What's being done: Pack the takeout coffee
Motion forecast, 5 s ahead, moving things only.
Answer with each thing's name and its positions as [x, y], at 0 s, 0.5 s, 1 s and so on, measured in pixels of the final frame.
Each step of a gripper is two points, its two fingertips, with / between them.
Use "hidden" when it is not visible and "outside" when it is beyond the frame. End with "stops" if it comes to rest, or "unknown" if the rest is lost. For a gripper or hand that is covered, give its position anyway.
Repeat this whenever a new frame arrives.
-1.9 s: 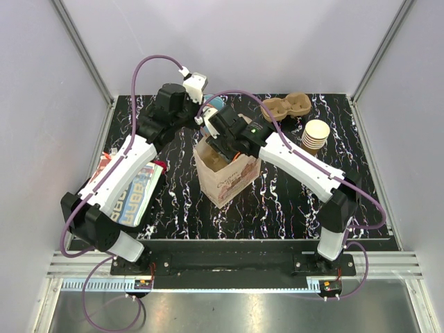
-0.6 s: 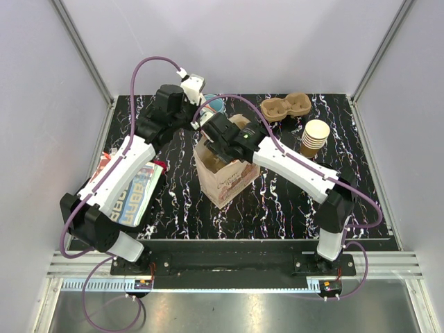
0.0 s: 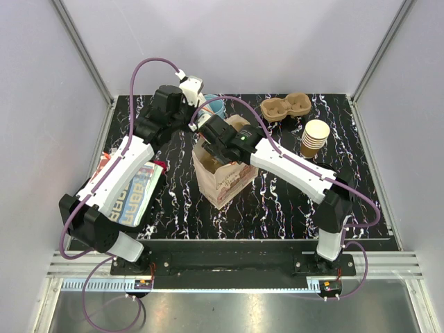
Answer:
paper bag with orange handles: [225, 166] [223, 167] [219, 169] [219, 169] [221, 168] [221, 168] [220, 168] [220, 166] [219, 162] [220, 155] [225, 154]
robot's left gripper: [196, 118]/[198, 119] [195, 118]/[197, 119] [195, 118]/[197, 119] [196, 118]/[198, 118] [200, 114]/[202, 115] [201, 114]/[203, 115] [201, 114]/[203, 115] [202, 111]/[204, 112] [203, 113]/[203, 113] [204, 91]/[204, 91] [209, 88]/[209, 88]
robot's right gripper: [225, 158]/[234, 148] [221, 162]/[229, 152] [217, 164]/[228, 153] [217, 165]/[231, 149] [218, 150]/[233, 130] [221, 143]/[237, 120] [234, 148]/[248, 121] [237, 162]/[246, 136] [232, 148]/[232, 148] [236, 118]/[236, 118] [237, 113]/[237, 113]

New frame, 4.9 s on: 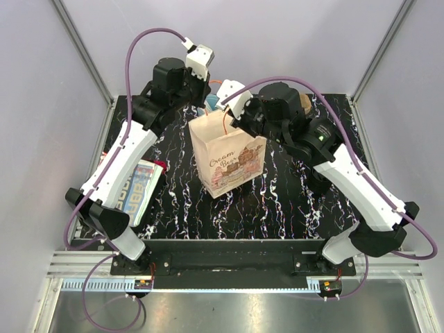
paper bag with orange handles: [227, 153] [213, 157] [200, 147] [188, 138] [186, 136] stops
blue tin with white straws: [212, 117] [212, 117] hidden hidden hidden [212, 117] [212, 117] [212, 117] [214, 119] [220, 117] [235, 110]
robot's left gripper: [209, 88]/[209, 88] [192, 102]/[192, 102] [173, 90]/[173, 90] [172, 90]/[172, 90] [158, 88]/[158, 88] [148, 89]/[156, 91] [139, 92]/[161, 98] [123, 92]/[149, 97] [122, 96]/[149, 101] stops
robot's right gripper: [238, 112]/[238, 112] [228, 124]/[228, 124] [210, 134]/[215, 123] [205, 139]/[217, 116] [227, 102]/[247, 85] [223, 102]/[237, 94] [219, 104]/[229, 100] [219, 106]/[227, 103] [224, 104]/[225, 103] [232, 101]/[232, 101] [250, 95]/[250, 95]

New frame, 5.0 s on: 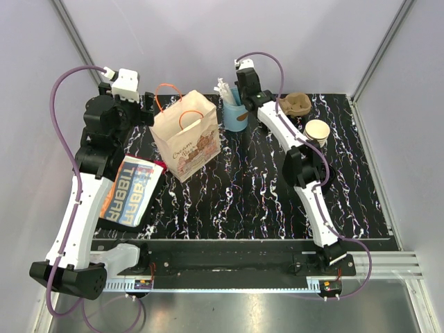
paper bag with orange handles: [185, 135] [185, 135] [185, 135] [186, 135] [186, 131] [182, 117] [174, 104] [171, 101] [169, 98] stops
blue tin with white straws: [235, 110] [243, 107] stops
robot's left gripper: [124, 96]/[151, 102] [134, 100]/[162, 110] [156, 119]/[177, 136] [168, 124]/[183, 140] [177, 125]/[180, 128] [180, 113]/[180, 113] [171, 92]/[175, 94] [159, 84]/[183, 98] [188, 132]/[206, 151] [190, 147]/[207, 165] [190, 148]/[206, 165]
robot's right gripper: [250, 95]/[250, 95] [256, 93]/[264, 91] [256, 71]/[276, 67] [278, 73]/[303, 67] [286, 86]/[312, 81] [286, 88]/[312, 82] [288, 90]/[314, 84] [332, 111]/[359, 110] [329, 127]/[346, 129] [327, 125]/[336, 127] [327, 128]/[332, 129]

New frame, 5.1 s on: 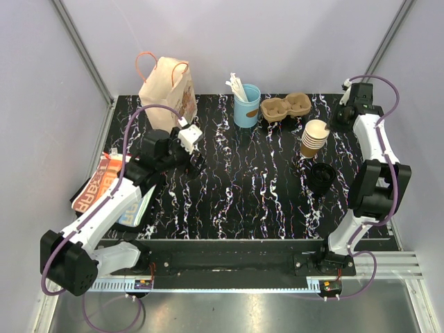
brown paper cup: [316, 134] [316, 133] [317, 132] [321, 120] [296, 107] [258, 143] [238, 158] [234, 164] stops
robot's left gripper: [189, 148]/[206, 165] [189, 149]/[206, 165] [189, 149]/[206, 165] [188, 149]/[205, 165] [181, 145]/[199, 160] stops
robot's right gripper: [327, 128]/[332, 129] [329, 130]/[329, 130] [331, 128]/[331, 128] [335, 115]/[335, 115] [310, 101]/[310, 101] [266, 136]/[266, 136] [243, 151]/[243, 151] [241, 154]/[243, 153] [264, 138]/[274, 132] [310, 173]/[316, 168] [316, 180]/[322, 174]

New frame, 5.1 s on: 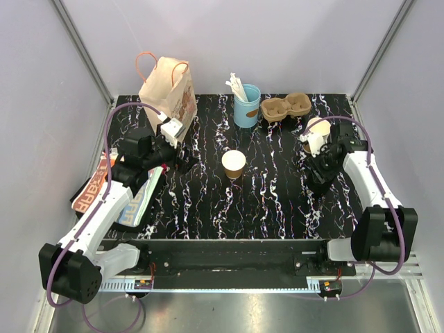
black plastic cup lid: [323, 173] [323, 173] [323, 173] [323, 172] [326, 169] [326, 162] [305, 145] [255, 153] [240, 163] stops
robot's left gripper: [181, 144]/[198, 159] [181, 144]/[198, 159] [181, 144]/[198, 159] [181, 144]/[198, 159] [181, 144]/[198, 159] [181, 144]/[199, 159] [204, 148]/[216, 172] [223, 144]/[226, 172] [232, 150]/[231, 179] [233, 158]/[230, 180] [234, 168]/[232, 176]
robot's right gripper: [315, 180]/[322, 175] [312, 183]/[319, 177] [313, 182]/[317, 179] [314, 181]/[317, 178] [318, 177]/[319, 176] [321, 164]/[322, 164] [296, 155]/[296, 155] [254, 159]/[254, 159] [234, 171]/[234, 171] stops

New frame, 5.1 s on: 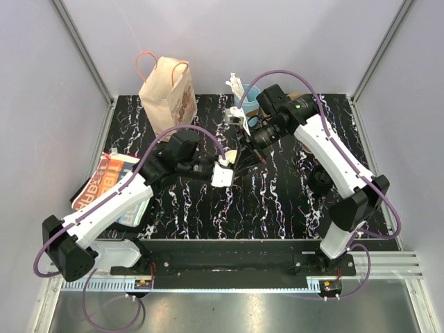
black plastic cup lid: [241, 163] [235, 156] [235, 153] [243, 156] [243, 156] [242, 155] [242, 156] [239, 154] [235, 151] [236, 156] [235, 158]
robot's left gripper: [234, 172]/[234, 177] [235, 174]/[235, 178] [237, 157]/[238, 160] [244, 159]/[244, 161] [245, 158]/[245, 159] [245, 158]/[245, 159] [244, 157]/[245, 159] [223, 135]/[229, 144] [193, 127]/[209, 141] [198, 133]/[214, 145] [208, 135]/[223, 147]
robot's right gripper: [234, 170]/[234, 170] [248, 158]/[251, 145] [261, 161]/[268, 147] [253, 148]/[259, 138] [252, 153]/[256, 145] [251, 151]/[253, 147] [251, 148]/[251, 148] [252, 150]/[252, 150] [240, 147]/[240, 147] [246, 150]/[246, 150] [243, 152]/[243, 152]

